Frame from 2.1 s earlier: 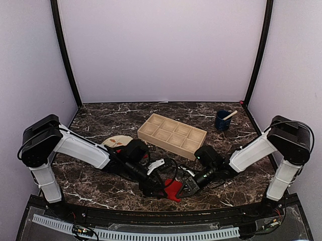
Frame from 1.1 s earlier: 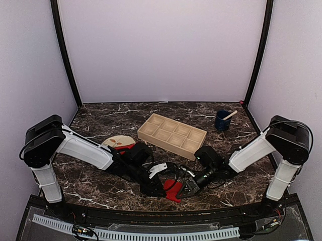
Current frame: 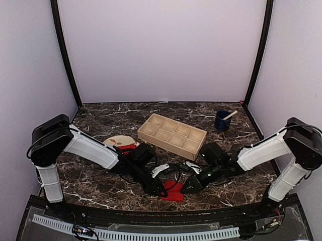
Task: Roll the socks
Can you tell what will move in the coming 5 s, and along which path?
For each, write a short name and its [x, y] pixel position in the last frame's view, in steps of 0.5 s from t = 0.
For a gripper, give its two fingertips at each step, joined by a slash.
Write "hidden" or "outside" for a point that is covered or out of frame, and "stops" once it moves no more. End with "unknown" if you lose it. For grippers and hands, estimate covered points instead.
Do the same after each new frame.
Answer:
robot's left gripper: [166, 195]/[166, 196] [166, 193]/[166, 194] [165, 194]/[166, 194] [165, 195]/[165, 195] [165, 195]/[166, 195] [164, 194]/[165, 194] [161, 183]/[162, 184] [159, 183]/[161, 184] [160, 184]/[162, 187] [163, 187]/[166, 195] [163, 189]/[166, 199]
robot's right gripper: [181, 191]/[184, 190] [182, 191]/[185, 186] [179, 200]/[182, 190] [175, 200]/[178, 190] [176, 202]/[178, 194] [175, 200]/[176, 198] [174, 198]/[175, 197] [176, 198]/[176, 197] [176, 198]/[176, 197] [176, 199]/[177, 199] [177, 201]/[177, 201]

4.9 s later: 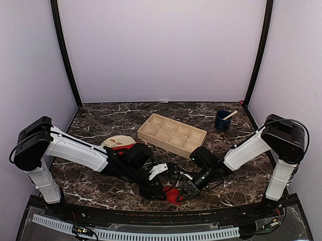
rolled red sock: [172, 195] [173, 196] [173, 196] [173, 197] [173, 197] [172, 197] [171, 198] [170, 198] [169, 199] [167, 200] [165, 201]
robot's left gripper: [163, 189]/[166, 199] [166, 192]/[168, 202] [167, 196]/[168, 201] [168, 198]/[168, 200] [169, 199]/[169, 200] [167, 199]/[168, 200] [166, 198]/[166, 199] [165, 199]/[166, 200] [165, 201]/[165, 201] stops
robot's right gripper: [177, 201]/[177, 201] [177, 202]/[177, 201] [178, 202]/[178, 202] [177, 202]/[178, 201] [180, 198]/[181, 197] [185, 192]/[188, 190] [186, 188]/[189, 183] [181, 203]/[183, 194] [174, 205]/[177, 194] [174, 206]/[175, 197] [172, 206]/[173, 200]

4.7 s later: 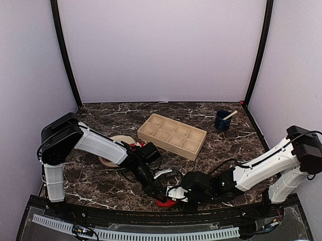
rolled red sock: [167, 200] [164, 201] [162, 200] [162, 198] [165, 196] [168, 179] [173, 147] [185, 128] [189, 134] [190, 139] [190, 142]
robot's left gripper: [164, 201]/[164, 202] [163, 202]/[163, 202] [159, 198]/[160, 200] [155, 194]/[157, 196] [149, 186]/[152, 188] [145, 169]/[149, 171] [142, 166]/[146, 168] [142, 165]/[146, 167] [140, 164]/[144, 167] stops
robot's right gripper: [173, 206]/[174, 198] [171, 205]/[171, 202] [168, 204]/[168, 202] [170, 201]/[170, 199] [173, 200]/[173, 198] [175, 184]/[176, 182] [175, 143]/[177, 142] [190, 127]/[191, 126] [196, 137]/[197, 136] [192, 144]/[194, 143] [191, 147]/[192, 146]

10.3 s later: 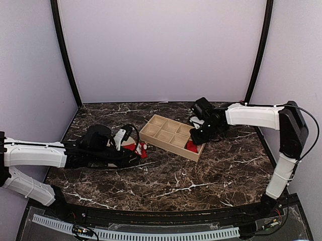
robot's left gripper: [136, 156]/[140, 157] [119, 136]/[127, 135] [109, 147]/[116, 145] [109, 150]/[115, 148] [108, 152]/[114, 150] [109, 147]/[113, 145] [112, 142]/[114, 140] [113, 141]/[115, 140] [113, 141]/[115, 139] [113, 140]/[115, 139] [107, 136]/[111, 133]
robot's right gripper: [193, 143]/[197, 142] [194, 118]/[199, 118] [184, 92]/[190, 94] [177, 88]/[183, 91] [171, 93]/[176, 96] [157, 129]/[162, 129] [148, 147]/[154, 147] [145, 149]/[152, 149] [144, 149]/[149, 149] [147, 152]/[148, 152] [152, 148]/[152, 148]

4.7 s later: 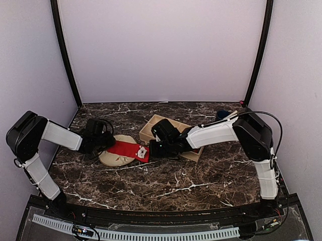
red Santa sock: [128, 150] [137, 158] [147, 173] [149, 174] [150, 174] [150, 174] [151, 175] [157, 176] [162, 177] [159, 176] [155, 174]
robot's left gripper: [111, 141]/[114, 139] [110, 136]/[114, 134] [128, 158]/[134, 157] [132, 165]/[145, 167] [134, 165]/[150, 171] [135, 172]/[145, 176] [138, 172]/[148, 176] [144, 175]/[154, 179] [153, 172]/[163, 177] [154, 166]/[162, 170] [152, 164]/[159, 168]
robot's right gripper: [150, 151]/[150, 151] [162, 160]/[162, 160] [168, 184]/[174, 183] [169, 168]/[193, 161] [180, 147]/[181, 146] [167, 175]/[167, 175] [165, 181]/[165, 181] [173, 184]/[174, 184] [177, 190]/[177, 190] [163, 193]/[163, 193] [160, 192]/[160, 191]

